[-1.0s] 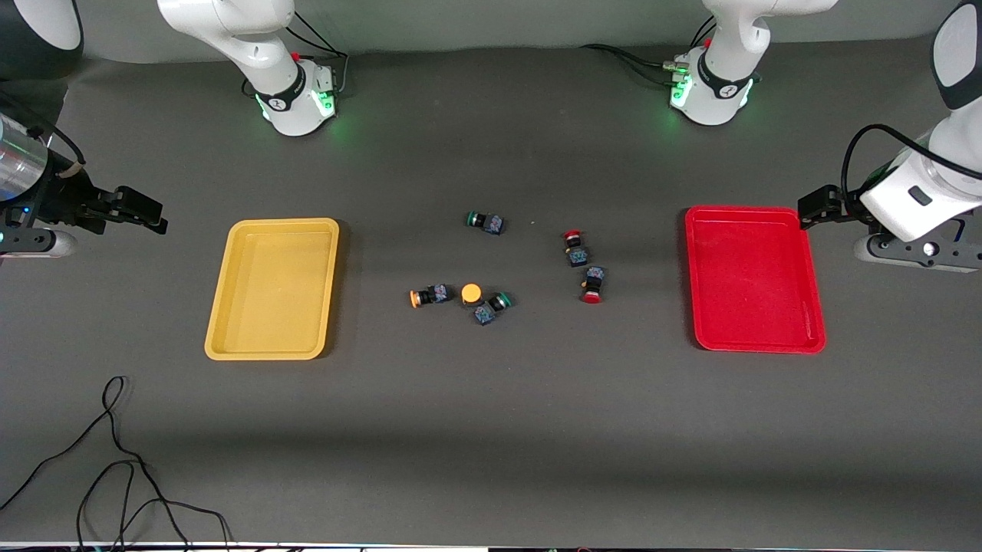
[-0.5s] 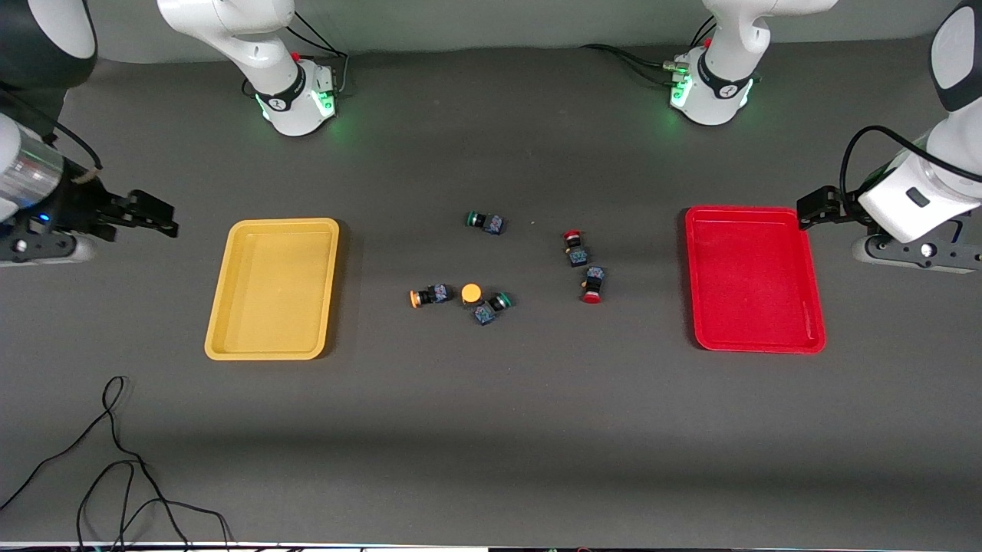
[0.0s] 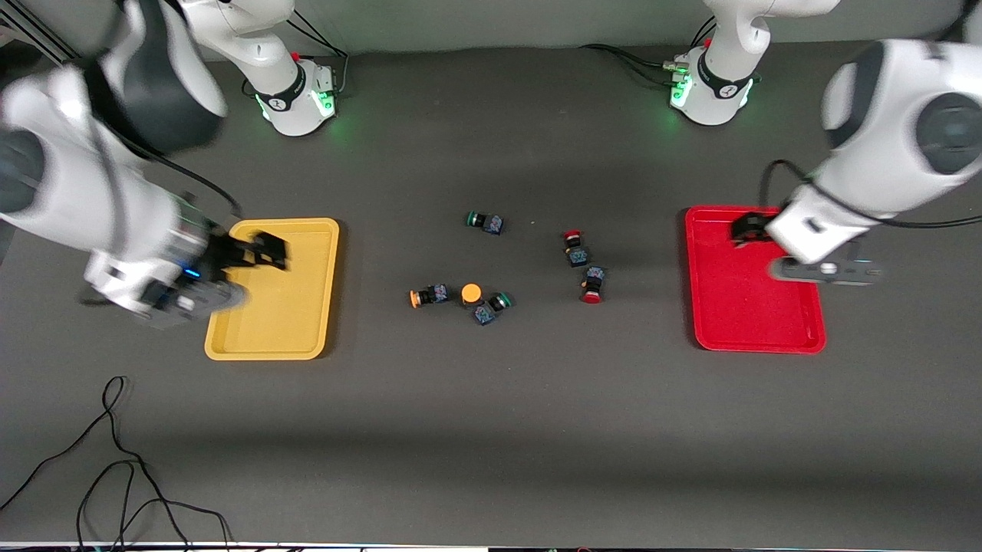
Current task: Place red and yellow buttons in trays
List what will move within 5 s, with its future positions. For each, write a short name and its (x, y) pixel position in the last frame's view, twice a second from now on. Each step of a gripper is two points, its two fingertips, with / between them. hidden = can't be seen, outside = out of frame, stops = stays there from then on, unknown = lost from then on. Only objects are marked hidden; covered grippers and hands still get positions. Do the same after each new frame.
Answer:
yellow push button: (471, 293) (471, 293) hidden hidden hidden hidden hidden hidden (289, 268) stops
red push button: (575, 247) (575, 247) (575, 247) (575, 247) hidden hidden hidden (772, 265) (743, 274) (728, 280) (729, 283)
robot's left gripper: (739, 243)/(796, 245) (624, 227)/(675, 223) (570, 221)/(617, 216) (561, 239)/(601, 235) (560, 247)/(593, 243) (570, 251)/(587, 248) (613, 242)/(634, 239) (755, 255)/(777, 254) (728, 274)/(747, 274) (719, 278)/(759, 278) (748, 272)/(799, 273)
robot's right gripper: (229, 279)/(282, 265) (374, 313)/(423, 310) (446, 311)/(489, 313) (451, 300)/(487, 303) (458, 300)/(472, 302) (376, 286)/(392, 286) (296, 279)/(313, 278) (286, 285)/(327, 282) (342, 299)/(385, 303) (397, 305)/(431, 322) (413, 287)/(441, 310)

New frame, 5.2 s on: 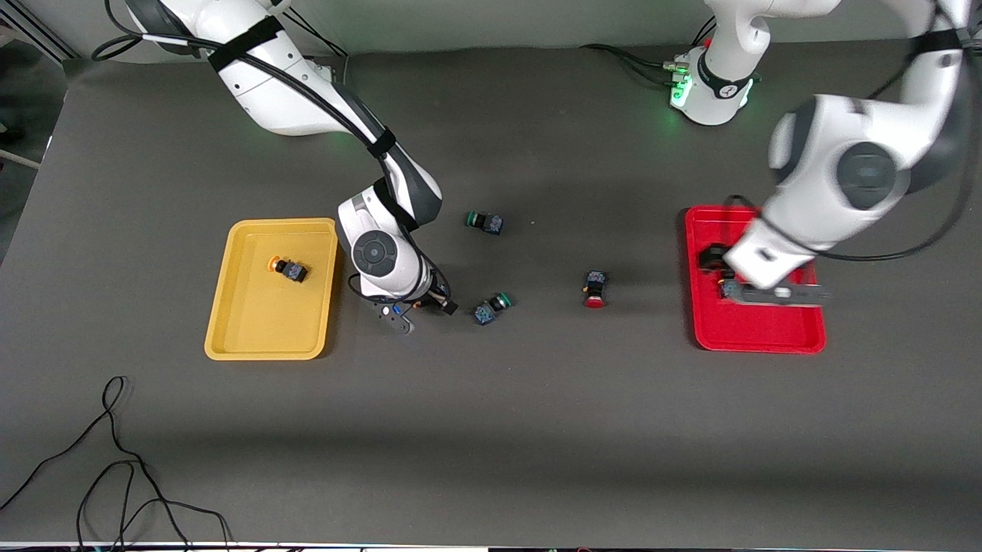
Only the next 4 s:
yellow push button: hidden hidden (267, 304) (274, 308) (284, 314) stops
red push button: (594, 288) hidden hidden hidden hidden (705, 256) (799, 267) (772, 275) (770, 276)
robot's left gripper: (709, 271)/(760, 272) (594, 281)/(639, 281) (584, 298)/(622, 298) (591, 300)/(606, 300) (599, 280)/(615, 278) (717, 277)/(734, 277) (795, 282)/(811, 284) (766, 282)/(798, 287) (837, 255)/(894, 262)
robot's right gripper: (419, 283)/(447, 305) (419, 284)/(436, 297) (291, 289)/(311, 302) (274, 300)/(292, 314) (251, 297)/(282, 322) (168, 292)/(208, 309) (112, 257)/(168, 260) (115, 245)/(173, 244) (127, 247)/(184, 246)

